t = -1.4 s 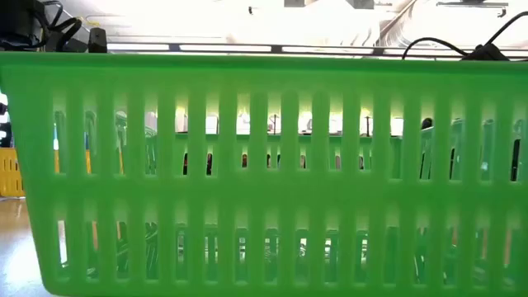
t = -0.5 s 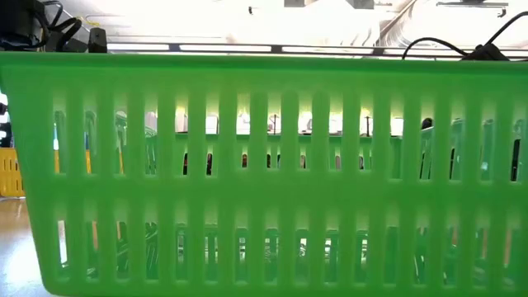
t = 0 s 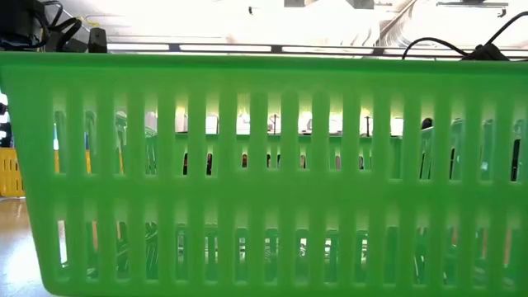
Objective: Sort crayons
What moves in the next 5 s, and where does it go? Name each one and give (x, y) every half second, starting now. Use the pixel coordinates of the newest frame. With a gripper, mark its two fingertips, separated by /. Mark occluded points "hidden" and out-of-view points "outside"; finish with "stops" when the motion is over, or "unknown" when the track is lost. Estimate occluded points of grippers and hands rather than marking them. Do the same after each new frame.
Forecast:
right gripper: (417, 132)/(421, 140) (417, 132)/(421, 140) (417, 132)/(421, 140) (417, 132)/(421, 140) (417, 132)/(421, 140) (417, 132)/(421, 140) (417, 132)/(421, 140) (417, 132)/(421, 140) (417, 132)/(421, 140) (404, 126)/(410, 134) (391, 120)/(399, 128)

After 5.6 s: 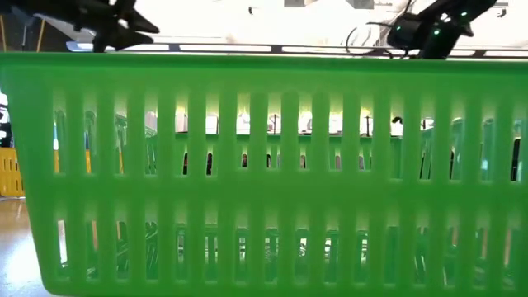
left gripper: (159, 31)/(153, 41) (185, 33)/(177, 40) (185, 32)/(178, 40) (186, 31)/(178, 39) (186, 31)/(178, 39) (186, 31)/(178, 39) (185, 33)/(177, 40) (185, 33)/(177, 40) (185, 33)/(177, 40) (182, 27)/(174, 33) (179, 23)/(171, 29)
right gripper: (389, 120)/(400, 125) (384, 144)/(398, 147) (372, 152)/(388, 154) (363, 158)/(381, 160) (361, 159)/(379, 161) (351, 163)/(367, 165) (348, 167)/(360, 168) (346, 158)/(353, 160) (346, 112)/(353, 115) (375, 103)/(382, 106) (404, 107)/(411, 110)

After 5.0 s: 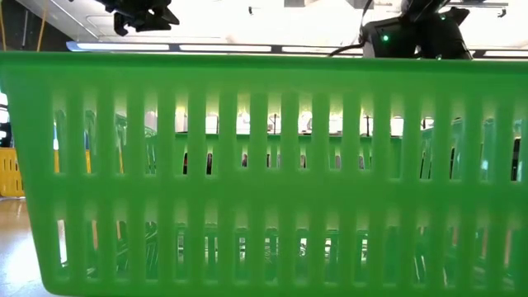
left gripper: (179, 23)/(171, 29) (180, 23)/(172, 29) (181, 22)/(173, 28) (182, 21)/(174, 28) (182, 21)/(174, 27) (182, 21)/(174, 27) (182, 21)/(174, 27) (182, 21)/(174, 28) (203, 37)/(197, 46) (210, 44)/(204, 53) (203, 32)/(198, 43)
right gripper: (404, 107)/(411, 110) (400, 111)/(417, 114) (389, 132)/(405, 134) (378, 153)/(393, 154) (372, 165)/(385, 166) (372, 164)/(381, 166) (364, 146)/(370, 148) (325, 90)/(330, 93) (295, 66)/(299, 71) (292, 19)/(296, 25) (301, 41)/(307, 49)

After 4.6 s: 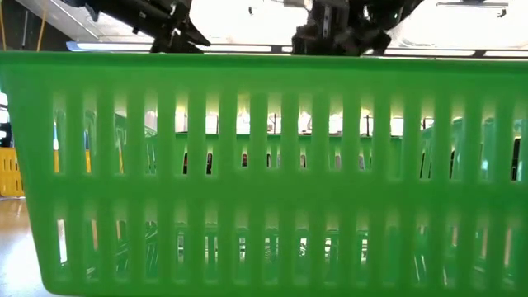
red crayon: (294, 3) hidden hidden (330, 210) (307, 229) (269, 261) stops
left gripper: (210, 45)/(205, 54) (201, 29)/(196, 41) (191, 13)/(187, 28) (191, 10)/(187, 25) (191, 4)/(187, 15) (190, 0)/(186, 2) (193, 0)/(189, 12) (191, 4)/(186, 16) (189, 8)/(183, 17) stops
right gripper: (293, 8)/(297, 15) (303, 50)/(309, 57) (314, 91)/(322, 99) (337, 166)/(362, 174) (318, 164)/(353, 172) (297, 128)/(330, 136) (326, 136)/(351, 140) (330, 147)/(351, 150) (328, 151)/(349, 153) (326, 155)/(346, 157) (328, 165)/(345, 167)

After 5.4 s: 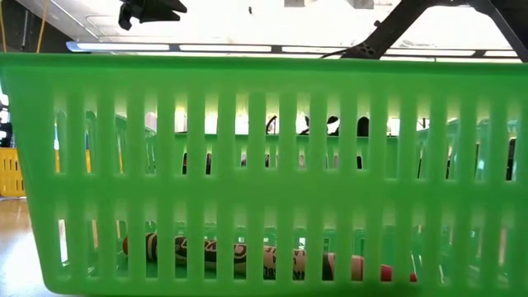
red crayon: hidden hidden (323, 41) (279, 18) (274, 84) (226, 183) (213, 203) stops
left gripper: (187, 12)/(180, 19) (187, 11)/(181, 19) (187, 14)/(181, 22) (187, 25)/(181, 35) (188, 20)/(184, 32) (188, 16)/(185, 30) (188, 17)/(184, 30) (189, 17)/(183, 29) (190, 12)/(184, 24) (186, 18)/(178, 27) (186, 19)/(178, 27)
right gripper: (337, 167)/(343, 168) (342, 136)/(349, 139) (326, 70)/(333, 68) (283, 28)/(291, 20) (269, 94)/(280, 83) (234, 53)/(284, 83) (301, 46)/(327, 56) (347, 91)/(368, 95) (371, 136)/(391, 139) (363, 151)/(386, 153) (363, 153)/(386, 155)

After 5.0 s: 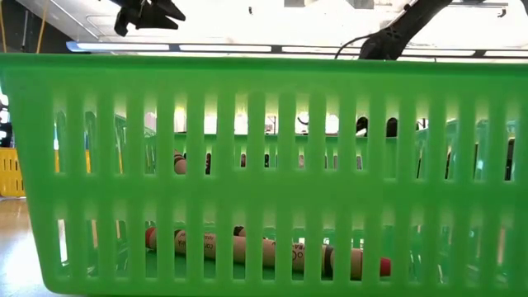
left gripper: (186, 19)/(178, 27) (183, 21)/(176, 29) (183, 21)/(176, 29) (183, 21)/(176, 29) (183, 21)/(176, 29) (183, 21)/(176, 29) (186, 28)/(178, 35) (189, 35)/(181, 41) (206, 33)/(198, 42) (231, 26)/(224, 38) (257, 20)/(251, 35)
right gripper: (363, 153)/(386, 155) (363, 153)/(386, 155) (359, 151)/(381, 153) (363, 153)/(384, 156) (359, 161)/(380, 163) (363, 167)/(375, 168) (358, 152)/(368, 154) (353, 138)/(360, 140) (334, 109)/(339, 111) (305, 70)/(310, 73) (277, 31)/(280, 35)

